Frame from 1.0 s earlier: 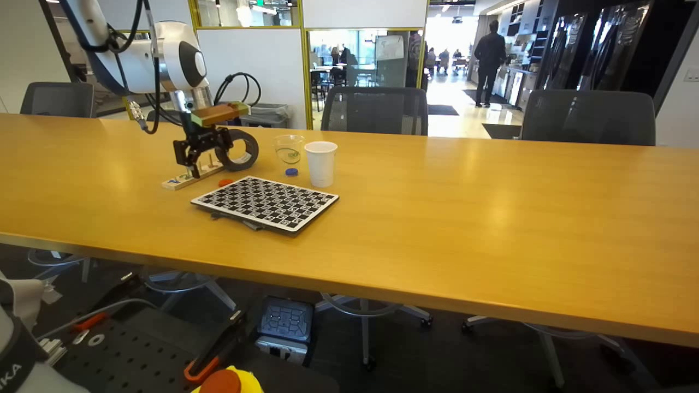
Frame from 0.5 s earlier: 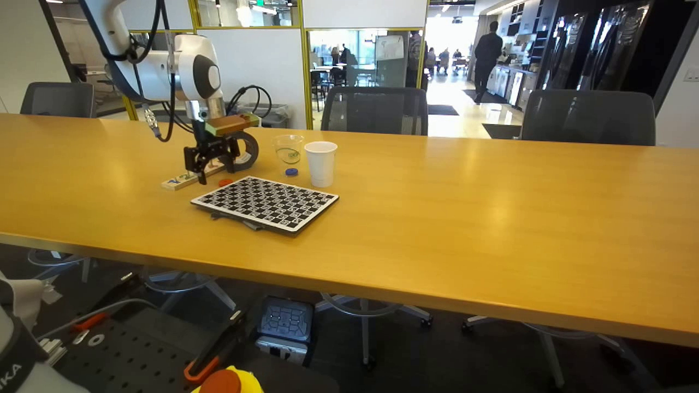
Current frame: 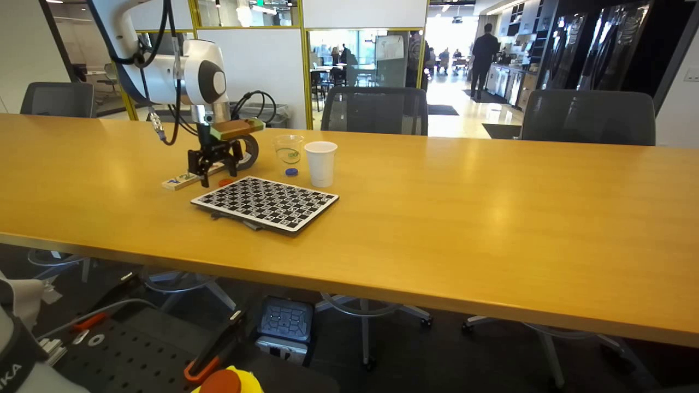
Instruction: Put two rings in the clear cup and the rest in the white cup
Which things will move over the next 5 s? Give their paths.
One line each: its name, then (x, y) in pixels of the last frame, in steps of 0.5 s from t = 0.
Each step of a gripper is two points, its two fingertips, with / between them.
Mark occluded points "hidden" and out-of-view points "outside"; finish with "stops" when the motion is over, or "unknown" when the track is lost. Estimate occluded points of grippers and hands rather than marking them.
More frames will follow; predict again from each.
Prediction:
orange ring: (226, 183) (226, 183) (226, 183) (228, 181) (221, 170) (218, 140) (260, 126) (294, 131) (310, 140) (316, 142) (321, 143)
gripper: (233, 176)/(207, 186) (236, 177)/(210, 187) (237, 179)/(215, 188) (235, 180)/(224, 184) (226, 170)/(214, 174) (225, 139)/(211, 142) (267, 125)/(253, 128) (301, 130)/(288, 133) (317, 140)/(304, 143) (326, 140)/(314, 143) (330, 141)/(317, 145)

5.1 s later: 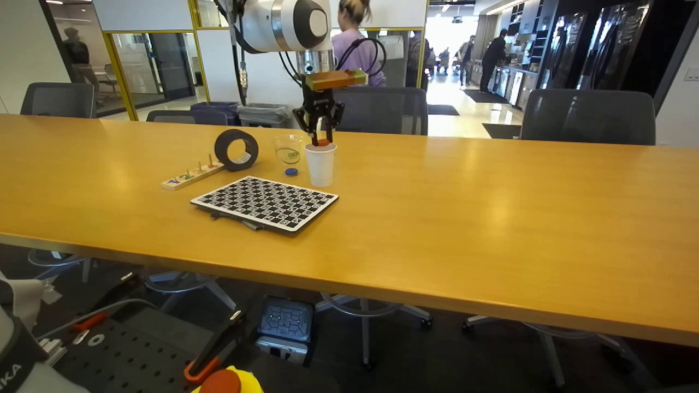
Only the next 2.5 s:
gripper: (329, 143)/(317, 146) (330, 136)/(302, 140) (306, 118)/(269, 116) (249, 119)/(209, 109) (196, 112)/(157, 103) (156, 83)/(112, 81)

